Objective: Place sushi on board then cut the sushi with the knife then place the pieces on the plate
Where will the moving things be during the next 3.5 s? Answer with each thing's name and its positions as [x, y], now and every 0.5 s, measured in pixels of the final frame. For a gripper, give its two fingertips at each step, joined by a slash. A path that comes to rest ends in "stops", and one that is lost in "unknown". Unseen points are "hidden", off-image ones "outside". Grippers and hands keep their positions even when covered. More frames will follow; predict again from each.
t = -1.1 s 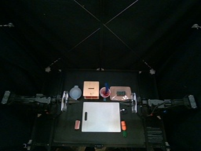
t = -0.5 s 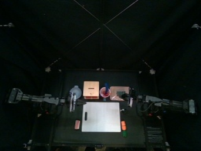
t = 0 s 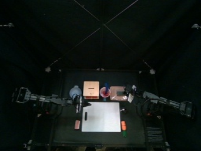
dark green sushi roll: [121, 93] [121, 93] [121, 93] [121, 93] [121, 93] [120, 94] [119, 97] [116, 103]
right gripper: [123, 95]/[124, 91] [122, 96]/[123, 89] [121, 97]/[122, 90] [121, 97]/[121, 90] [121, 96]/[121, 91] [120, 96]/[121, 91] [118, 99]/[120, 95] [115, 105]/[117, 101]

